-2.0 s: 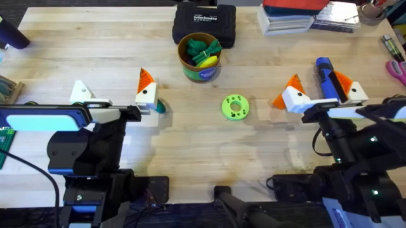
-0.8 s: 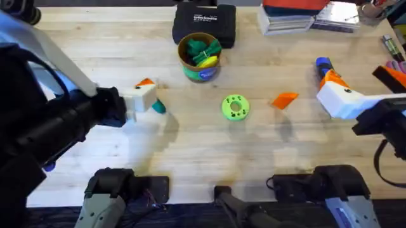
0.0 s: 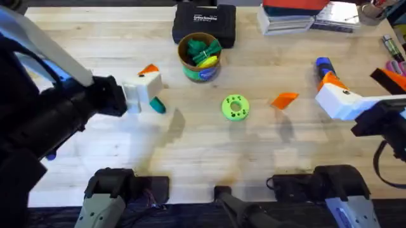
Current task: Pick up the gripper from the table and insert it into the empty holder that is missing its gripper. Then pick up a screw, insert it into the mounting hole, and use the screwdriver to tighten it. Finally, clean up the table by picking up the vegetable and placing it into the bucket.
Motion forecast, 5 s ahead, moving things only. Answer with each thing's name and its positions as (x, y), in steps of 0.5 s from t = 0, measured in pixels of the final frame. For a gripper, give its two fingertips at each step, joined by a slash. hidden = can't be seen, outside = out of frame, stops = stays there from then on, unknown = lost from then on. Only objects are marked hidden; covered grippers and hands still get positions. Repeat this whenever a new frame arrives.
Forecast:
orange gripper finger: (285, 100) (285, 100) (285, 100) (285, 100) (285, 100) (285, 100) (285, 100) (285, 100) (285, 100) (292, 93) (297, 69)
left gripper: (79, 70)/(152, 64) (117, 59)/(184, 73) (141, 76)/(198, 95) (147, 80)/(201, 98) (160, 85)/(210, 112) (168, 89)/(215, 123) (170, 90)/(216, 126) stops
right gripper: (329, 72)/(374, 72) (329, 72)/(374, 72) (329, 72)/(374, 72) (329, 72)/(374, 72) (329, 72)/(374, 72) (319, 77)/(361, 72) (298, 87)/(334, 72) (280, 104)/(302, 86) (281, 104)/(288, 97) (289, 95)/(293, 92) (300, 67)/(303, 69)

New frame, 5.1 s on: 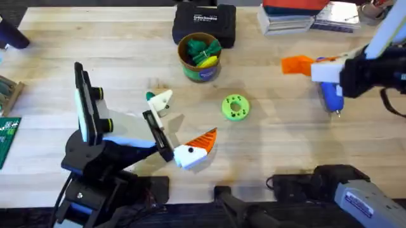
orange gripper finger: (298, 65) (240, 79) (214, 95) (200, 100) (188, 106) (184, 104) (179, 102) (175, 100) (173, 98) (176, 101) (177, 101)
left gripper: (171, 91)/(216, 127) (171, 91)/(216, 127) (171, 91)/(216, 128) (171, 91)/(216, 128) (171, 91)/(216, 128) (171, 90)/(216, 126) (170, 90)/(215, 125) (169, 89)/(215, 123) (165, 87)/(213, 119) (170, 90)/(215, 124) (181, 93)/(216, 127)
right gripper: (302, 63)/(304, 66) (243, 77)/(247, 83) (216, 94)/(219, 99) (202, 99)/(205, 104) (192, 104)/(195, 110) (185, 102)/(189, 108) (179, 99)/(183, 106) (173, 96)/(177, 103) (169, 93)/(173, 100) (167, 88)/(177, 104) (167, 77)/(180, 96)

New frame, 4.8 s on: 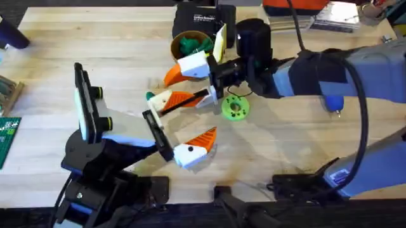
left gripper: (171, 91)/(216, 127) (195, 98)/(216, 127) stops
right gripper: (164, 86)/(179, 106) (172, 64)/(183, 82) (199, 82)/(207, 82) (217, 101)/(224, 90) (221, 122)/(230, 108) (225, 124)/(233, 111) (229, 119)/(234, 111) (232, 116)/(235, 113) (231, 113)/(233, 111) (211, 104)/(213, 102) (191, 94)/(193, 92)

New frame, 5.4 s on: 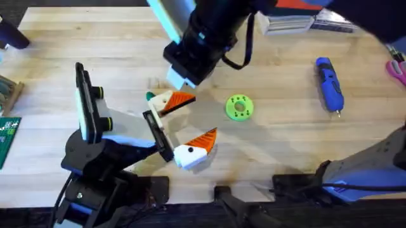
orange gripper finger: (177, 101) (177, 101) (177, 101) (177, 101) (177, 102) (178, 102) (178, 102) (178, 102) (181, 108) (184, 113) (186, 115)
small black screw: hidden hidden hidden hidden hidden hidden (165, 101) (165, 101) (168, 107) (171, 112) (172, 114)
left gripper: (195, 98)/(216, 127) (195, 98)/(216, 127) (195, 98)/(216, 127) (195, 98)/(216, 127) (196, 99)/(217, 128) (196, 99)/(217, 128) (196, 99)/(217, 128) (196, 99)/(217, 128) (200, 105)/(212, 121) (203, 109)/(209, 116) (204, 110)/(208, 115)
right gripper: (176, 86)/(178, 84) (165, 99)/(167, 98) (164, 102)/(166, 100) (164, 102)/(166, 100) (162, 105)/(166, 98) (159, 112)/(166, 94) (186, 95)/(197, 71) (228, 105)/(245, 83) (246, 130)/(251, 96) (265, 125)/(269, 93) (289, 99)/(303, 78)

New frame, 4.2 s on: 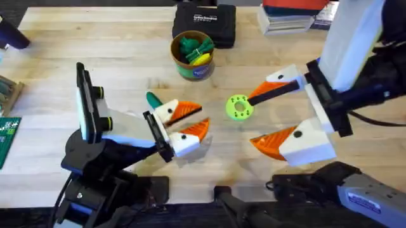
blue cordless screwdriver: hidden hidden hidden (330, 85) (331, 83) (330, 83) (329, 83) (328, 84) (355, 57) (372, 54) (333, 60)
right gripper: (250, 140)/(248, 101) (274, 114)/(282, 87) (299, 89)/(317, 72) (310, 75)/(338, 65) (303, 78)/(339, 70) (304, 79)/(333, 71) (306, 80)/(325, 72) (309, 77)/(327, 71) (340, 46)/(360, 45) (359, 40)/(381, 42) (320, 50)/(344, 42)

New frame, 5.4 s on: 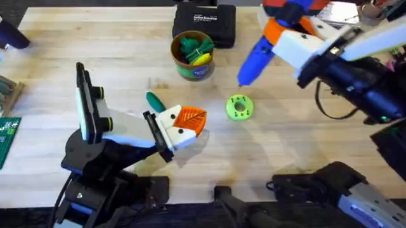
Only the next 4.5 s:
blue cordless screwdriver: (277, 35) (212, 32) (192, 48) (185, 54) (185, 53) (185, 53) (186, 53) (188, 55) stops
right gripper: (266, 30)/(294, 14) (203, 19)/(233, 0) (175, 46)/(204, 27) (169, 55)/(197, 36) (169, 55)/(197, 36) (170, 54)/(198, 35) (170, 54)/(198, 35) (172, 58)/(199, 39) stops

